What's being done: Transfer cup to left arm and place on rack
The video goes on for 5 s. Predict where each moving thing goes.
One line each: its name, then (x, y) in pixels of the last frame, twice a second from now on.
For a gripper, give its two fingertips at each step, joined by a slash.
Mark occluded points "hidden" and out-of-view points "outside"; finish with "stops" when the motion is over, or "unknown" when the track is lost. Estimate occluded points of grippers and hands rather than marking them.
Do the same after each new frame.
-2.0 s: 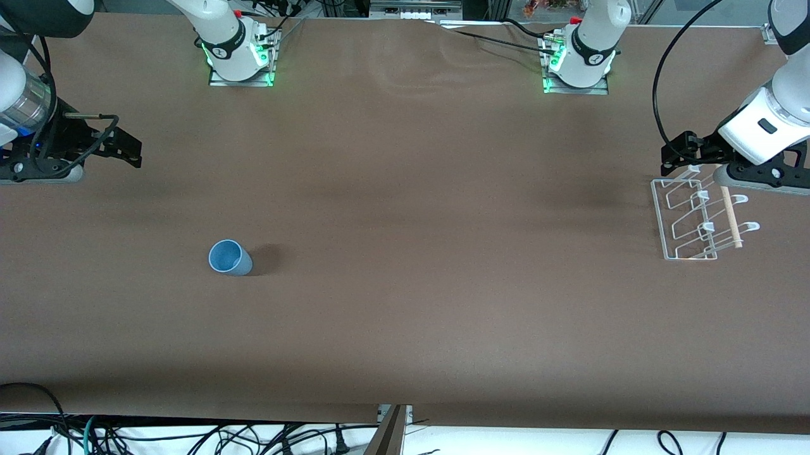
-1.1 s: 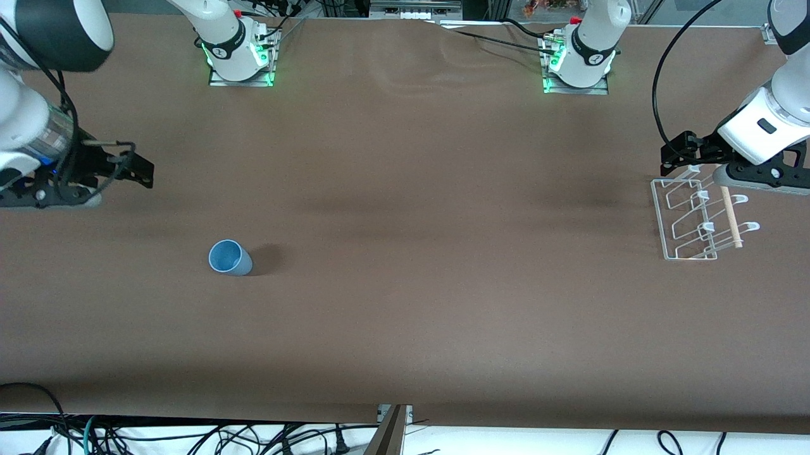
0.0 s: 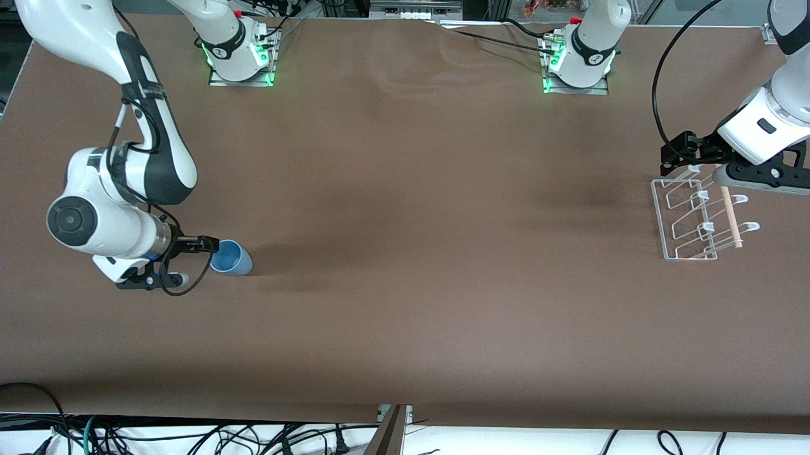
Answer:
blue plastic cup: (230, 258) (230, 258) (232, 258) (249, 259) (303, 259) (373, 253) (428, 247) (462, 235) (475, 227) (479, 223) (483, 219)
robot's left gripper: (663, 171)/(713, 178) (663, 171)/(713, 178) (663, 171)/(713, 178) (663, 171)/(713, 178) (663, 171)/(713, 178) (663, 171)/(713, 178) (643, 166)/(689, 174) (570, 173)/(605, 197) (523, 181)/(545, 219) (499, 197)/(509, 241) (485, 203)/(488, 246)
robot's right gripper: (176, 250)/(213, 249) (186, 255)/(222, 254) (208, 255)/(219, 255) (231, 258)/(232, 258) (286, 258)/(288, 258) (359, 249)/(360, 249) (412, 243)/(414, 243) (450, 229)/(451, 229) (463, 218)/(464, 219) (468, 214)/(470, 214) (469, 213)/(471, 214)

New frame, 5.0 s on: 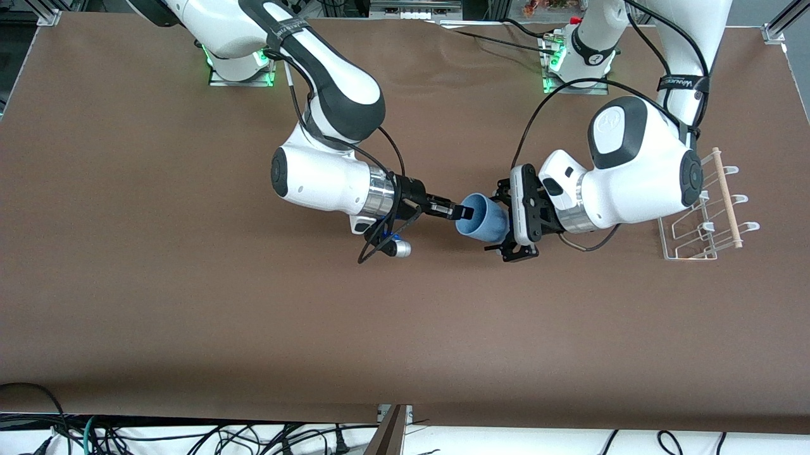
blue plastic cup: (483, 219) (486, 220) (508, 215) (548, 205) hidden (735, 164) (732, 166) (726, 168) (721, 169) stops
robot's left gripper: (485, 203)/(488, 246) (481, 206)/(482, 241) (492, 202)/(493, 237) (542, 192)/(544, 226) (639, 174)/(647, 208) (706, 150)/(723, 184) (702, 159)/(719, 189) (704, 157)/(718, 183) (720, 163)/(734, 188) stops
robot's right gripper: (469, 213)/(471, 214) (470, 213)/(471, 213) (441, 218)/(459, 226) (350, 232)/(375, 244) (258, 247)/(290, 250) (166, 246)/(209, 244) (95, 218)/(144, 221) (80, 185)/(132, 186) stops

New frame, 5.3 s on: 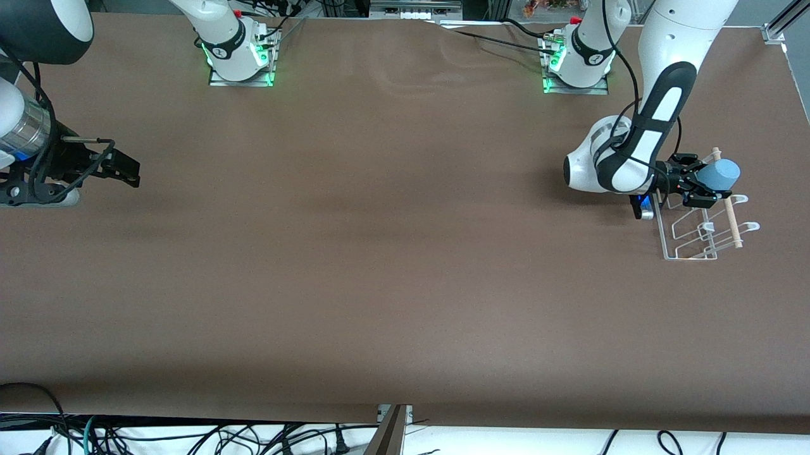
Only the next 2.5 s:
blue plastic cup: (718, 176) (706, 186) (695, 196) (686, 205) stops
robot's left gripper: (718, 171)/(730, 193) (713, 169)/(726, 196) (718, 172)/(734, 198) (702, 162)/(738, 179) (653, 167)/(701, 173) (655, 177)/(704, 175)

